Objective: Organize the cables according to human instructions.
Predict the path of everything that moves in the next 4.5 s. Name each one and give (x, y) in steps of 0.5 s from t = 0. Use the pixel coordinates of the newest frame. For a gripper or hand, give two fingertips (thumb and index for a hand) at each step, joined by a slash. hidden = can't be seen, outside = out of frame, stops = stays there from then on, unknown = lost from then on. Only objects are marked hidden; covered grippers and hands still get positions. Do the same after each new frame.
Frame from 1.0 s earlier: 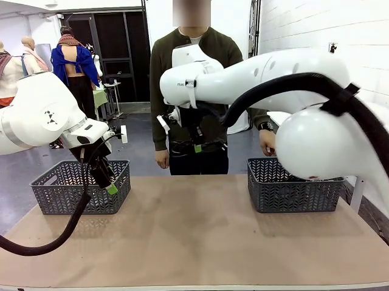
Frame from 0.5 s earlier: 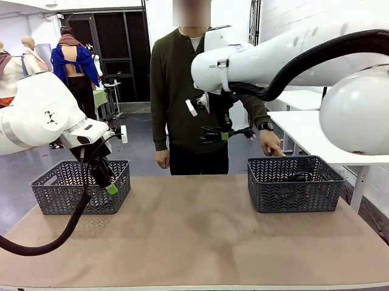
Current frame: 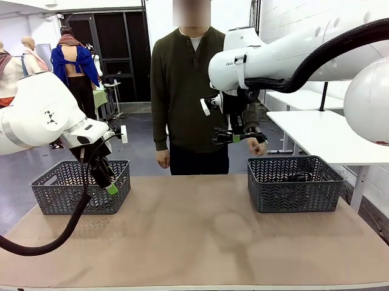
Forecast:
black bundled power cable: (239, 138) (237, 138) (239, 139) (261, 142) (279, 150) (285, 159) (289, 167) (293, 174) (292, 182) (292, 184)
hand on the right: (252, 153)/(259, 155) (230, 160)/(232, 161) (230, 161)/(232, 162) (230, 162)/(232, 163) stops
robot's right gripper: (235, 139)/(236, 141) (234, 139)/(235, 142) (236, 139)/(237, 141) (259, 143)/(260, 146) (275, 150)/(276, 152) (283, 158)/(284, 161) (288, 163)/(289, 166) (288, 165)/(289, 169) (287, 154)/(290, 165) (288, 149)/(291, 162)

